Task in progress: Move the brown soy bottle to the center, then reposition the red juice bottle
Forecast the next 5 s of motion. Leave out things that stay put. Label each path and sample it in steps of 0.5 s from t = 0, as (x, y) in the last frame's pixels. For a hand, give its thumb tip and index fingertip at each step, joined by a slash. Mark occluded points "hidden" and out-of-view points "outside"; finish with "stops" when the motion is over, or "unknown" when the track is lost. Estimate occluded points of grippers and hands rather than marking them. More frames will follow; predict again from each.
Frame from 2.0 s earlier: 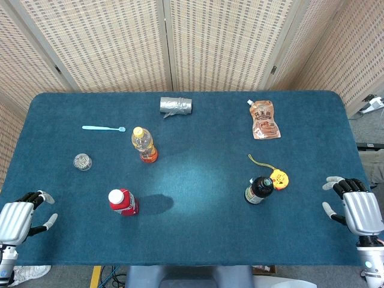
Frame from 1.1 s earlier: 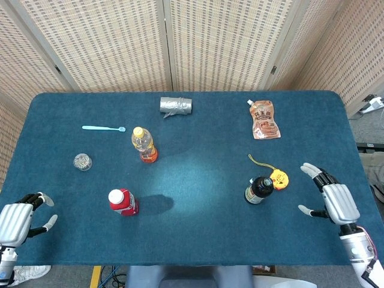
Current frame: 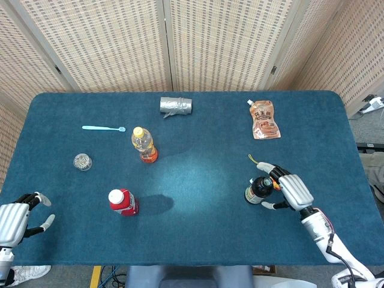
dark brown soy bottle: (259, 190) (259, 190) (256, 186) (242, 176) (221, 172) (204, 172) (196, 173) (194, 174) (194, 174) (194, 174) (191, 174)
left robot hand: (54, 215)/(50, 205) (53, 215)/(49, 205) (52, 215)/(48, 205) (50, 214)/(46, 204) (47, 213)/(43, 203) (45, 213)/(41, 202) (43, 212)/(39, 202) stops
right robot hand: (262, 203)/(257, 166) (257, 201)/(251, 169) (253, 196)/(250, 172) (239, 187)/(235, 164) (218, 183)/(212, 160) (201, 182)/(195, 160) (193, 183)/(187, 161) (191, 184)/(185, 162) (191, 184)/(185, 162) (191, 184)/(184, 162) (188, 184)/(181, 161)

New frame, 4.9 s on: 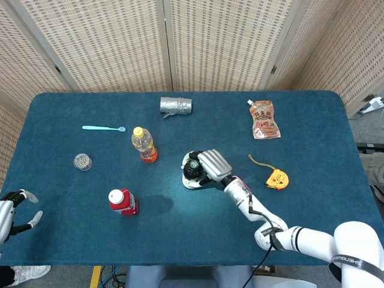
dark brown soy bottle: (193, 174) (184, 173) (181, 175) stops
left robot hand: (42, 212)/(37, 202) (41, 211)/(37, 201) (38, 211)/(34, 201) (38, 211)/(34, 201) (43, 213)/(39, 203) (55, 215)/(52, 203) (71, 218)/(71, 199) (86, 223)/(80, 181) (100, 222)/(95, 179) (115, 220)/(112, 179) (126, 218)/(124, 179)
right robot hand: (190, 184)/(183, 161) (181, 184)/(174, 161) (180, 185)/(167, 151) (186, 184)/(169, 145) (213, 181)/(199, 140) (272, 183)/(265, 139) (313, 207)/(317, 163) (317, 214)/(326, 171) stops

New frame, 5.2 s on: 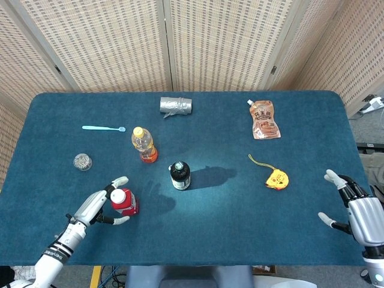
red juice bottle with white cap: (124, 202) (125, 201) (125, 200) (134, 204) (147, 210) (158, 218) (166, 219) (175, 223) (181, 224) (186, 227) (186, 230)
left robot hand: (129, 217)/(128, 179) (132, 212)/(131, 182) (133, 206)/(127, 185) (141, 213)/(137, 189) (154, 222)/(152, 197) (164, 231)/(164, 206) (173, 232)/(173, 207) (182, 236)/(183, 211) (187, 238)/(189, 213) (192, 241)/(194, 216) (193, 243)/(197, 217)
right robot hand: (319, 214)/(328, 170) (320, 213)/(328, 170) (320, 212)/(329, 170) (324, 212)/(334, 169) (334, 217)/(347, 173) (351, 221)/(366, 176) (364, 221)/(376, 176) (375, 224)/(383, 179) (379, 224)/(383, 180) stops

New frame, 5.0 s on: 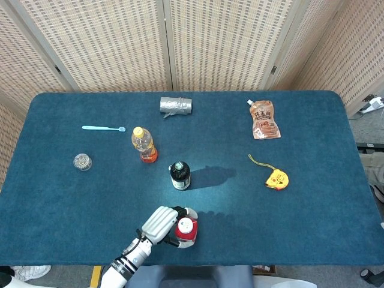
left robot hand: (193, 243)/(197, 217) (190, 242)/(196, 207) (183, 241)/(189, 203) (177, 244)/(183, 204) (160, 240)/(165, 200) (126, 229)/(127, 190) (90, 220)/(87, 183) (72, 220)/(66, 183) (66, 218)/(59, 182) (65, 218)/(58, 182) (63, 217)/(55, 181)
right robot hand: (381, 224)/(383, 180) (380, 224)/(383, 180) (379, 225)/(383, 180) (377, 225)/(383, 181) (364, 222)/(374, 178) (331, 221)/(337, 177) (292, 222)/(287, 180) (261, 229)/(248, 190) (236, 239)/(217, 201) (218, 245)/(197, 208) (209, 247)/(187, 211)

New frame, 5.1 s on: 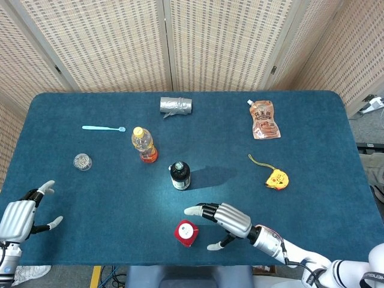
red juice bottle with white cap: (186, 233) (186, 233) (186, 233) (187, 233) (193, 230) (208, 221) (219, 211) (222, 207) stops
right robot hand: (208, 248)/(185, 211) (201, 249)/(177, 214) (196, 251)/(172, 216) (194, 247)/(173, 217) (197, 243)/(182, 219) (210, 234)/(198, 211) (220, 224)/(210, 200) (223, 220)/(214, 196) (224, 219)/(216, 196) (224, 219)/(216, 195) (225, 218)/(214, 183)

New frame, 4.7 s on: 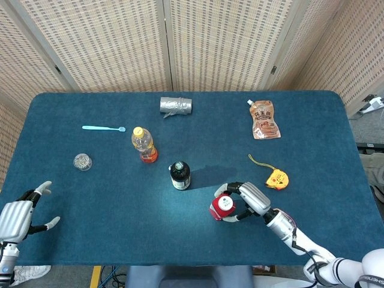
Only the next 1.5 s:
right robot hand: (223, 219)/(215, 196) (227, 217)/(216, 179) (243, 213)/(232, 173) (280, 203)/(274, 162)

